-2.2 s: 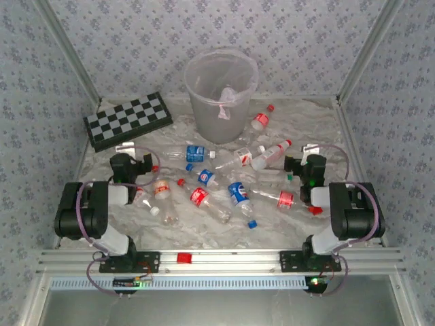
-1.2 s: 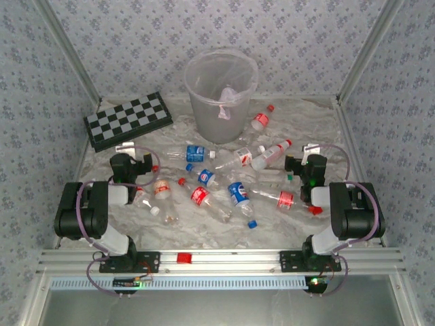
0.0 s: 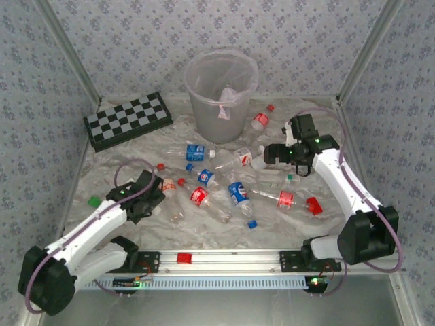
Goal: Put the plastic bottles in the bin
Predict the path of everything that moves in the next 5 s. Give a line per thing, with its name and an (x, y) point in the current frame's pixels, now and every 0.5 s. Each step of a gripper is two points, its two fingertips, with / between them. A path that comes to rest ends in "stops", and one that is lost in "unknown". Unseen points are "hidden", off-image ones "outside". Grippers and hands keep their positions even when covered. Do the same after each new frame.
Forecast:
white-capped water bottle with red label: (137, 194) (142, 171) (148, 149) (196, 142) (210, 147) (215, 146) (230, 125) (238, 85) (235, 62) (223, 99) (222, 101)
robot's left gripper: (139, 212)/(156, 196) (141, 210)/(150, 200) (149, 178)/(159, 172) (197, 168)/(202, 169) (203, 168)/(208, 169) (208, 167)/(213, 169) (198, 162)/(215, 168) (151, 173)/(169, 165) (158, 194)/(178, 189) (164, 199)/(183, 196) (164, 205)/(185, 201)
robot's right gripper: (269, 157)/(293, 158) (268, 157)/(293, 156) (245, 144)/(266, 139) (221, 132)/(238, 132) (214, 127)/(227, 127) (217, 122)/(232, 123) (229, 107)/(240, 107) (268, 48)/(281, 49) (240, 37)/(253, 36) (221, 79)/(235, 75) (229, 65)/(254, 58)

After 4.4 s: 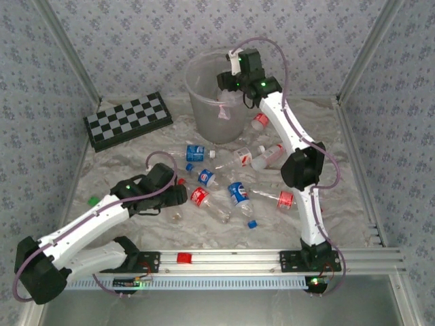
red-capped bottle with orange label: (168, 195) (168, 195) (168, 195) (168, 192) (170, 167) (214, 153) (230, 165) (235, 158) (250, 121) (244, 66) (232, 83)
robot's left gripper: (163, 199)/(182, 195) (164, 203)/(186, 200) (162, 213)/(183, 208) (164, 208)/(175, 204) (162, 186)/(172, 183) (204, 177)/(213, 178) (217, 183)/(225, 187) (216, 180)/(230, 186) (184, 172)/(205, 170) (168, 193)/(183, 183) (168, 198)/(182, 187)
robot's right gripper: (222, 78)/(235, 74) (223, 69)/(248, 62) (270, 93)/(295, 96) (282, 134)/(301, 143) (260, 151)/(277, 155) (228, 151)/(244, 154) (228, 140)/(241, 142) (235, 136)/(241, 138) (263, 88)/(271, 88) (249, 23)/(257, 22) (231, 55)/(238, 54)

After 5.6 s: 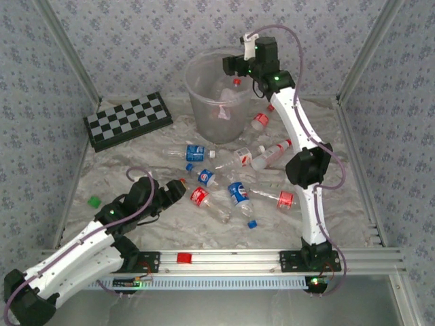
Coca-Cola bottle: (205, 202) (205, 202) (204, 199) (202, 196) (201, 193) (205, 173) (211, 150) (219, 138) (229, 142) (239, 146) (238, 127)
robot's left gripper: (168, 199)/(183, 187) (184, 209)/(199, 195) (205, 216)/(220, 201) (221, 222)/(234, 209) (220, 218)/(230, 209) (199, 181)/(210, 172) (200, 164)/(214, 165) (217, 170)/(228, 176) (224, 176)/(233, 186) (218, 169)/(236, 186) (191, 165)/(214, 176)
robot's right gripper: (227, 60)/(248, 55) (265, 73)/(292, 73) (277, 135)/(303, 139) (272, 152)/(298, 155) (263, 150)/(288, 150) (244, 134)/(266, 128) (232, 128)/(252, 124) (231, 109)/(247, 107) (227, 119)/(238, 118) (235, 113)/(242, 112) (261, 39)/(269, 38)

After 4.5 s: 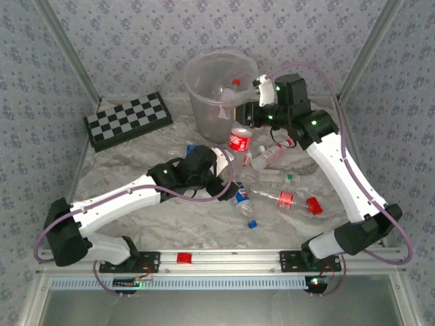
Coca-Cola bottle: (239, 146) (238, 127) (238, 107) (237, 93) (238, 101) stops
small Pepsi bottle: hidden hidden hidden (204, 177) (204, 177) (204, 177) (204, 177) hidden hidden hidden (222, 160)
translucent bin with liner: (222, 95) (222, 95) (222, 95) (223, 96) (230, 99) stops
Coca-Cola bottle: (257, 125) (257, 125) (257, 125) (257, 125) (262, 127) (269, 129) stops
robot's left gripper: (217, 168)/(235, 186) (190, 165)/(213, 176) (165, 173)/(189, 173) (165, 175)/(188, 173) (167, 176)/(191, 174) (167, 175)/(190, 173) (191, 180)/(211, 170) (201, 193)/(219, 179) (206, 194)/(216, 186) (203, 176)/(215, 171) (214, 172)/(225, 177)
robot's right gripper: (235, 112)/(242, 111) (261, 38)/(269, 37) (244, 32)/(251, 32) (236, 69)/(243, 69) (230, 73)/(253, 73) (252, 44)/(280, 43) (282, 130)/(305, 136) (291, 142)/(312, 151) (289, 141)/(309, 150) (264, 145)/(279, 146) (238, 153)/(247, 151)

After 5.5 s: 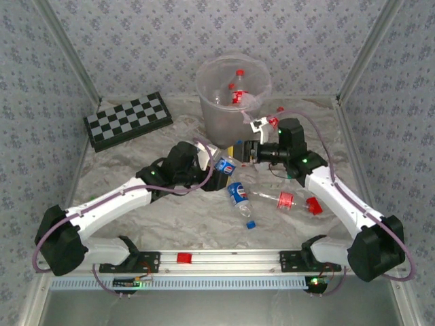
small Pepsi bottle: (227, 164) (210, 185) (193, 206) (179, 200) (174, 193) (176, 197) (176, 196) (177, 194) (181, 184) (189, 169) (206, 156)
robot's left gripper: (218, 172)/(228, 178) (212, 166)/(229, 175) (195, 177)/(215, 185) (166, 197)/(190, 204) (160, 196)/(184, 199) (172, 192)/(195, 194) (159, 195)/(180, 181) (172, 206)/(186, 187) (180, 201)/(187, 190) (182, 176)/(192, 168) (206, 168)/(216, 171)
robot's right gripper: (229, 150)/(236, 150) (236, 127)/(241, 125) (248, 118)/(258, 117) (257, 136)/(273, 137) (255, 142)/(271, 144) (254, 143)/(270, 144) (258, 140)/(274, 142) (258, 139)/(274, 141) (257, 134)/(273, 136) (251, 135)/(264, 134) (236, 141)/(246, 140)

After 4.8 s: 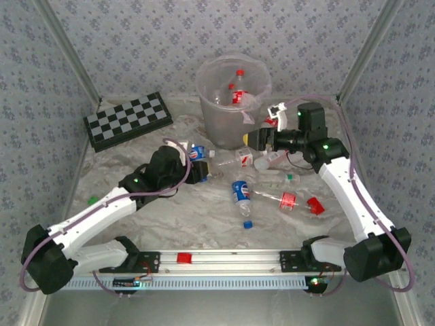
small Pepsi bottle: (198, 156) (218, 156) (223, 157) (230, 129) (238, 86) (227, 86) (226, 105) (227, 126) stops
robot's left gripper: (195, 166)/(207, 166) (217, 164)/(225, 169) (222, 164)/(228, 170) (211, 157)/(226, 168) (161, 168)/(184, 163) (147, 181)/(165, 170) (150, 181)/(170, 172) (173, 160)/(194, 156) (220, 185)/(240, 180) (233, 206)/(254, 205) (233, 212)/(247, 212)
robot's right gripper: (244, 138)/(255, 137) (222, 145)/(233, 143) (217, 141)/(228, 139) (224, 118)/(232, 116) (244, 52)/(255, 51) (220, 85)/(231, 85) (217, 86)/(234, 86) (255, 69)/(276, 68) (276, 123)/(296, 126) (279, 140)/(299, 145) (279, 139)/(298, 144)

